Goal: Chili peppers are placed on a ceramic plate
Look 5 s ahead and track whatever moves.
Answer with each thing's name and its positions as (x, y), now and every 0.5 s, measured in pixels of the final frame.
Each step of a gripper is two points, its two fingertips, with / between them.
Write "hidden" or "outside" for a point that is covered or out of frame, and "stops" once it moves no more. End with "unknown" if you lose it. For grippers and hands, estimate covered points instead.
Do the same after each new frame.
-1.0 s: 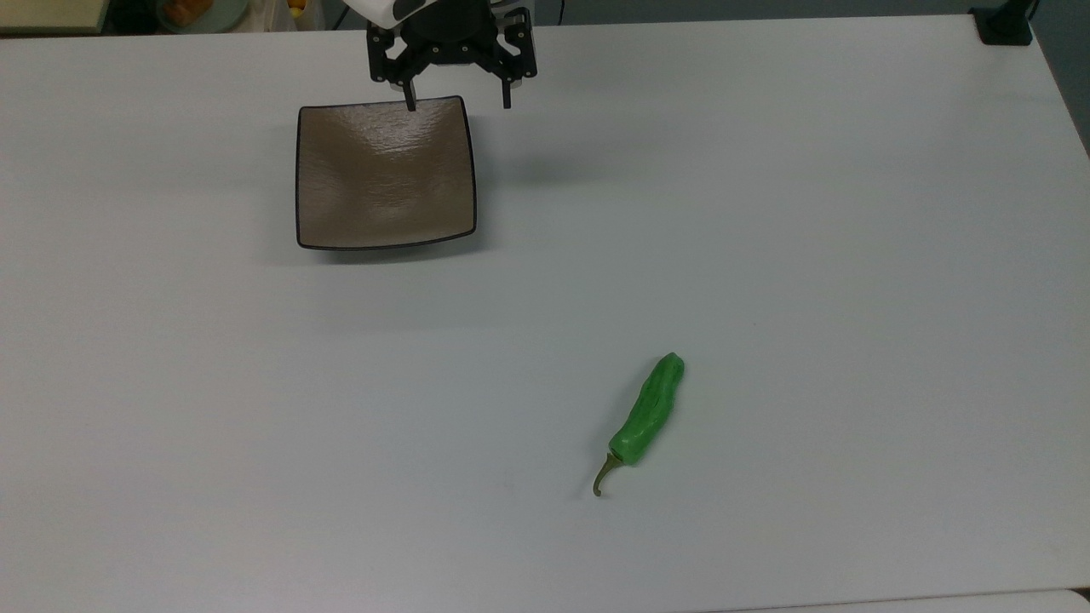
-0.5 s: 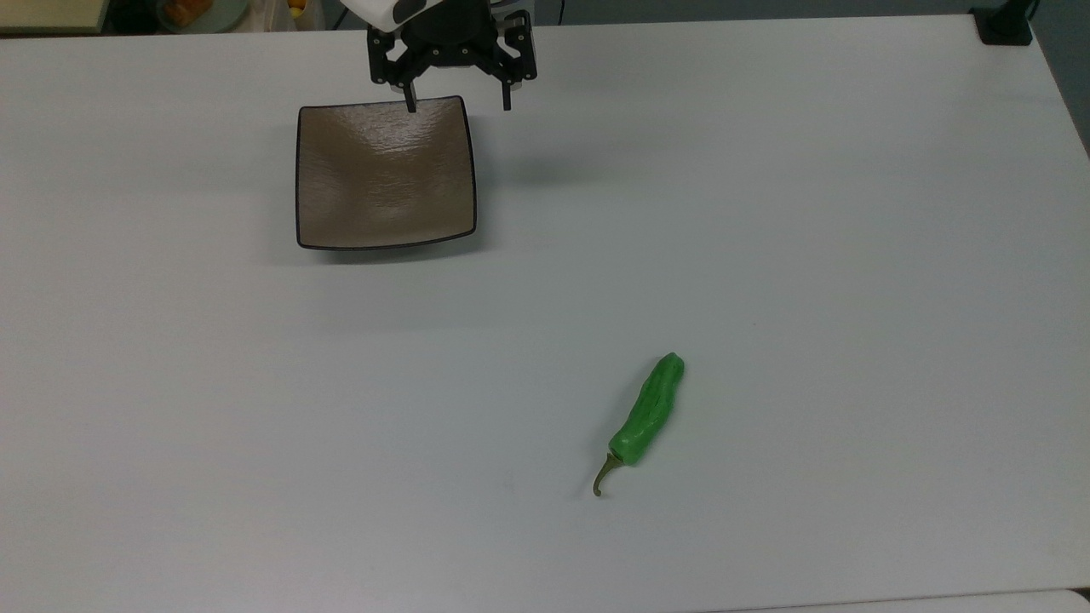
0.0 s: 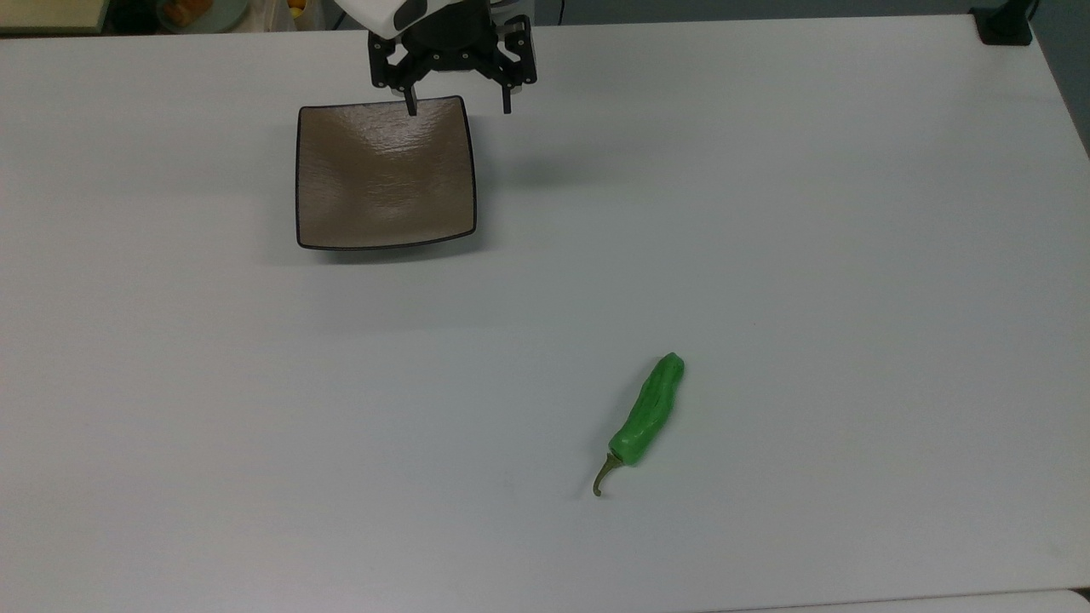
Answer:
green chili pepper: (645, 414) (645, 414) (645, 414) (645, 414) (645, 414) (645, 417) (635, 411) (615, 392) (585, 342) (524, 256) (453, 177)
gripper: (418, 110)/(504, 108) (461, 149)/(547, 154) (527, 242)/(613, 255) (592, 325)/(675, 343) (604, 379)/(678, 404) (623, 407)/(688, 427) (634, 424)/(663, 433) (612, 414)/(642, 422) (582, 341)/(614, 347) (514, 248)/(547, 250) (436, 166)/(469, 166)

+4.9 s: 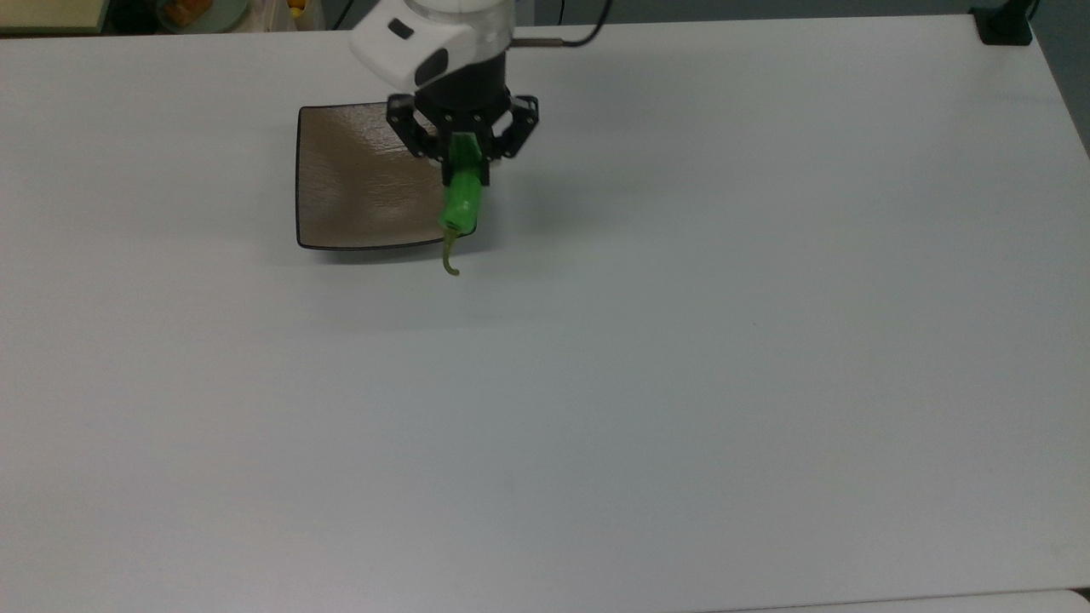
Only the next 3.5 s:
green chili pepper: (463, 186) (418, 151) (420, 175) (410, 175) stops
gripper: (450, 180)/(483, 181) (403, 144)/(434, 145) (386, 139)/(451, 140) (378, 130)/(460, 133) (394, 108)/(482, 113) (443, 116)/(532, 121) stops

